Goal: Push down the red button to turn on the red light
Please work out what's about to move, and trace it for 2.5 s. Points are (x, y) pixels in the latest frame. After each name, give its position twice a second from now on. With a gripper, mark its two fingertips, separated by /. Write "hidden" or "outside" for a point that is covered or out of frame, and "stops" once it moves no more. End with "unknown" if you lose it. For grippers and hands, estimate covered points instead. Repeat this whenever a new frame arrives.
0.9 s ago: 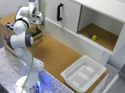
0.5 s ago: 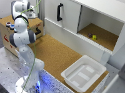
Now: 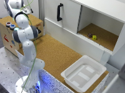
gripper: (21, 16)/(14, 18) (14, 16)/(8, 19) (12, 18)/(8, 20) (10, 19)/(9, 19) (9, 19)/(9, 19) (12, 15)/(12, 15)

